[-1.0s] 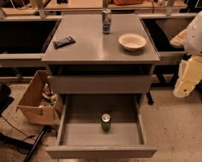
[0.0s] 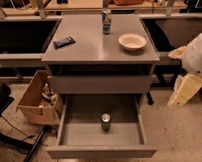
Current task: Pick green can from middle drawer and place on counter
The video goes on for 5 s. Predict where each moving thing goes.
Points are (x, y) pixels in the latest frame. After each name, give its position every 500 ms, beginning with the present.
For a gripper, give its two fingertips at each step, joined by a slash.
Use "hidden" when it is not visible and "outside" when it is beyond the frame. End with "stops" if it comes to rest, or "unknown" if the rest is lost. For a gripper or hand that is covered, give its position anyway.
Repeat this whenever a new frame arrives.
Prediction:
robot gripper: (169, 55)/(170, 105) (168, 73)/(165, 121) (165, 83)/(155, 124) (163, 84)/(154, 126) (153, 88)/(145, 127) (130, 92)/(124, 126) (117, 97)/(112, 126) (109, 104)/(106, 126) (102, 110)/(99, 127) (101, 112)/(99, 124) (100, 110)/(99, 120)

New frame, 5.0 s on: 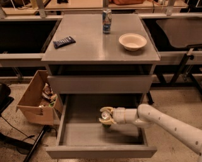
green can: (106, 120) (97, 111) (89, 87) (89, 39) (94, 11) (97, 22) (96, 39) stops
robot gripper: (100, 110)/(99, 120) (89, 100)/(88, 110) (78, 74)/(78, 84) (79, 22)/(75, 32) (85, 0)/(80, 0) (91, 6)/(87, 9) (93, 22)/(88, 28) (94, 22)/(88, 28) (94, 22)/(89, 28) (96, 18)/(87, 28) (102, 7)/(85, 25)

